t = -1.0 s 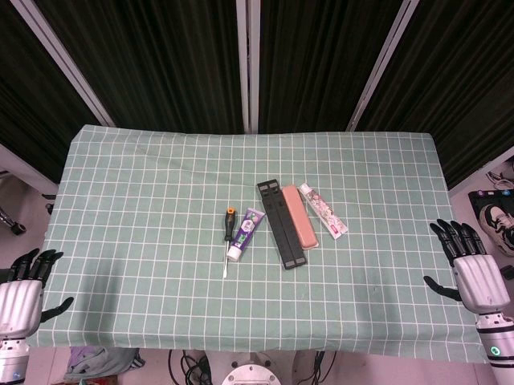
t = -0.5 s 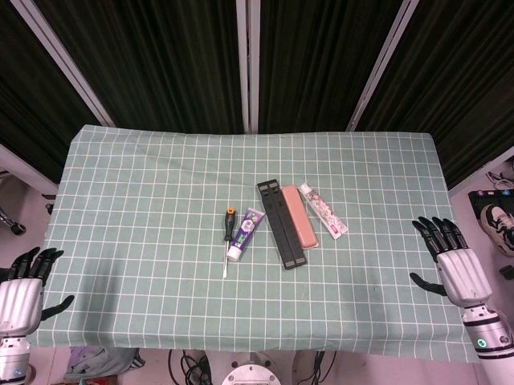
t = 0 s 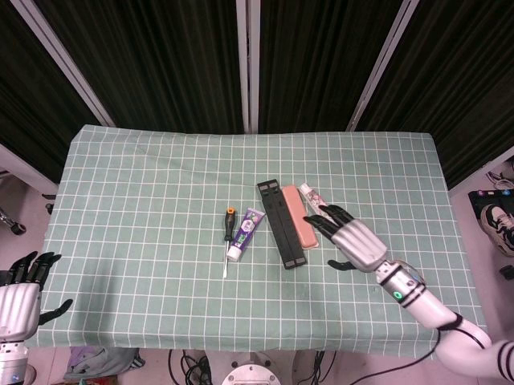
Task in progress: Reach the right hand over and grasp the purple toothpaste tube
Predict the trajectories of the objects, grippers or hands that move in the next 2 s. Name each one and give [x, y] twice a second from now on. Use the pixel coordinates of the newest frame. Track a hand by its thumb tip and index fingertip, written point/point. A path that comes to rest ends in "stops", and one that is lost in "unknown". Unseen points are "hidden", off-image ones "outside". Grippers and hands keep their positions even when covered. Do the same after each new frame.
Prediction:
left robot hand: [71, 301]/[60, 256] [63, 306]/[49, 262] [61, 309]/[46, 265] [61, 309]/[47, 266] [57, 312]/[43, 268]
right robot hand: [328, 262]/[304, 218] [251, 250]/[219, 226] [246, 253]/[224, 239] [245, 253]/[230, 241] [244, 249]/[229, 238]

